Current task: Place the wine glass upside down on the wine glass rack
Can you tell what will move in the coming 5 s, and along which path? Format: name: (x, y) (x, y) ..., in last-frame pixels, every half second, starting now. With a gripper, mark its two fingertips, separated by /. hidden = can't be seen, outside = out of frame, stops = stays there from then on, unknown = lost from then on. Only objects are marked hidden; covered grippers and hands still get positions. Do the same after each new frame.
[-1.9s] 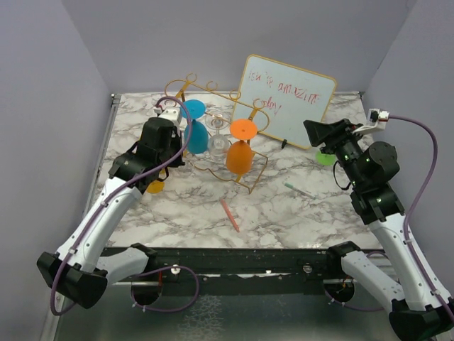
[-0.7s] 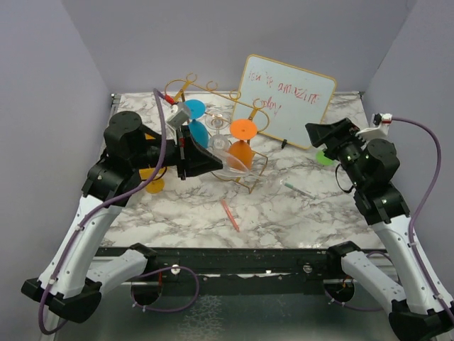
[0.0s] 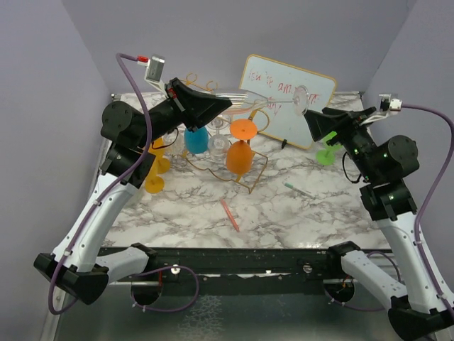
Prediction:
clear champagne flute: (257, 101) (254, 95) (252, 96) (253, 101) (255, 107) (250, 148) (234, 175) (223, 170) (218, 170) (183, 154) (162, 143)
robot's left gripper: (231, 100)/(231, 100) (229, 93)/(229, 93) (231, 93)/(231, 93) (233, 99)/(233, 99) (225, 111)/(232, 115) (210, 117)/(225, 128) (237, 130)/(244, 134) (238, 138)/(241, 140) (240, 150)/(240, 150) (211, 128)/(211, 128) (162, 123)/(162, 123)
robot's right gripper: (305, 111)/(322, 108) (307, 108)/(324, 104) (297, 101)/(313, 96) (295, 95)/(297, 94) (299, 93)/(299, 92) (286, 109)/(286, 108) (258, 128)/(259, 128) (247, 121)/(247, 120) (239, 127)/(239, 126) (237, 130)/(246, 105) (251, 128)/(263, 103)

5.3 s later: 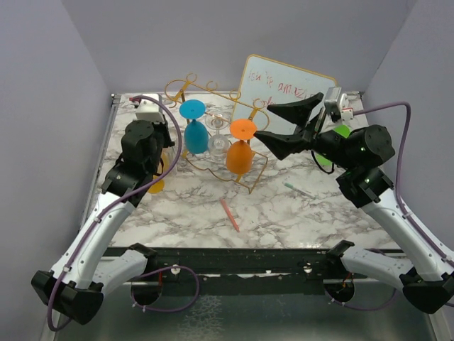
clear champagne flute: (166, 146) (168, 142) (172, 140) (174, 139) (175, 139) (174, 136) (174, 131) (175, 129) (178, 129) stops
robot's left gripper: (165, 121)/(165, 121) (165, 108)/(165, 108) (176, 113)/(176, 113) (171, 115)/(171, 115) (174, 110)/(174, 110) (175, 108)/(175, 108) (175, 103)/(175, 103) (176, 105)/(176, 105) (176, 105)/(177, 106) (174, 113)/(183, 114) (166, 114)/(182, 115)

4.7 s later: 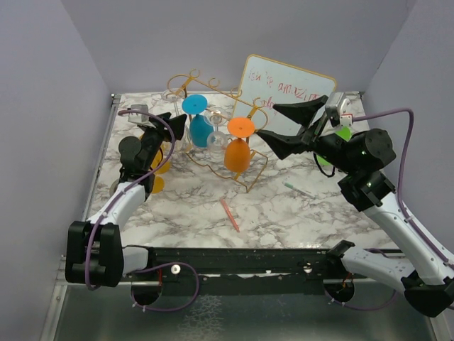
clear champagne flute: (179, 128) (179, 128) (179, 128) (179, 128) (179, 128) (180, 128) (180, 127) (168, 110) (173, 118) (177, 124) (177, 124)
clear wine glass: (173, 142) (173, 142) (173, 142) (173, 142) (173, 142) (176, 142) (176, 148) (178, 160) (184, 166) (200, 183) (243, 165)
robot's left gripper: (171, 112)/(185, 114) (160, 119)/(177, 117) (145, 127)/(156, 120) (156, 122)/(163, 118) (163, 128)/(167, 127) (167, 128)/(167, 128) (167, 136)/(167, 136) (167, 155)/(167, 155) (167, 157)/(167, 157) (184, 172)/(184, 172) (218, 157)/(218, 157)
robot's right gripper: (259, 130)/(273, 106) (262, 132)/(277, 107) (266, 135)/(280, 109) (269, 136)/(284, 110) (268, 137)/(283, 111) (268, 136)/(283, 111) (268, 136)/(283, 111) (268, 136)/(283, 111) (264, 134)/(277, 113) (265, 134)/(278, 134) (286, 131)/(296, 141)

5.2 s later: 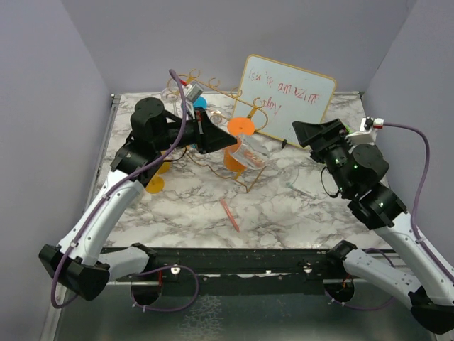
clear wine glass: (260, 158) (282, 130) (299, 108) (299, 112) (300, 112) (302, 108) (303, 73) (298, 68) (280, 90) (266, 106) (260, 112)
robot's left gripper: (237, 140)/(237, 140) (259, 105)/(259, 105) (273, 98)/(273, 98) (271, 105)/(271, 105) (271, 105)/(271, 105) (257, 100)/(270, 109) (213, 82)/(235, 80) (195, 95)/(219, 95) (196, 96)/(221, 102) (201, 95)/(225, 102) (201, 95)/(225, 102)
robot's right gripper: (296, 122)/(308, 133) (328, 116)/(338, 130) (335, 110)/(330, 128) (318, 107)/(311, 122) (311, 104)/(309, 107) (316, 100)/(315, 102) (315, 57)/(317, 58) (295, 56)/(298, 56) (273, 86)/(274, 85) (262, 102)/(263, 100) (258, 107)/(259, 105)

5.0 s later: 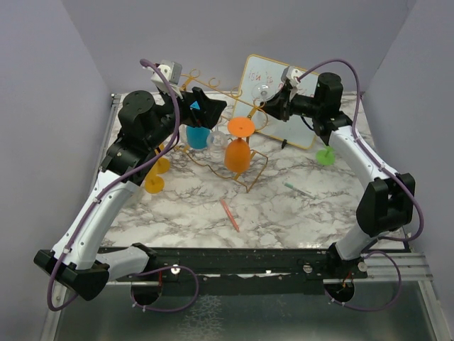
clear wine glass: (260, 112) (261, 112) (260, 115) (258, 119) (258, 119) (258, 122) stops
robot's left gripper: (201, 95)/(225, 102) (202, 94)/(226, 100) (203, 93)/(227, 100) (204, 93)/(228, 100) (205, 94)/(228, 101) (205, 94)/(229, 101) (205, 94)/(229, 102) (203, 98)/(227, 107) (198, 102)/(222, 112) stops
robot's right gripper: (258, 107)/(259, 105) (257, 106)/(258, 104) (254, 109)/(255, 106) (254, 115)/(255, 113) (252, 114)/(253, 112) (251, 119)/(251, 116) (253, 132)/(255, 119) (267, 134)/(276, 121) (307, 106)/(325, 105) (321, 130)/(335, 134) (330, 135)/(331, 135)

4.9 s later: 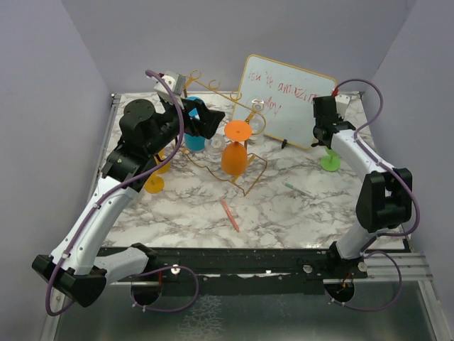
green wine glass: (336, 148) (346, 124) (329, 95) (310, 95) (300, 94) (285, 88) (269, 80) (274, 83) (280, 86) (283, 88) (285, 87)
robot's left gripper: (200, 103)/(224, 112) (212, 99)/(234, 110) (234, 89)/(253, 98) (246, 79)/(263, 86) (266, 84)/(267, 85) (255, 74)/(255, 74) (236, 60)/(236, 60) (253, 65)/(253, 65) (266, 67)/(266, 67) (267, 68)/(268, 70) (257, 54)/(281, 77)
robot's right gripper: (330, 134)/(330, 134) (347, 109)/(347, 109) (334, 92)/(334, 92) (319, 94)/(319, 94) (315, 95)/(315, 95) (311, 93)/(318, 91) (297, 79)/(309, 72) (275, 74)/(284, 59) (264, 76)/(268, 66) (261, 73)/(261, 72) (267, 68)/(267, 67)

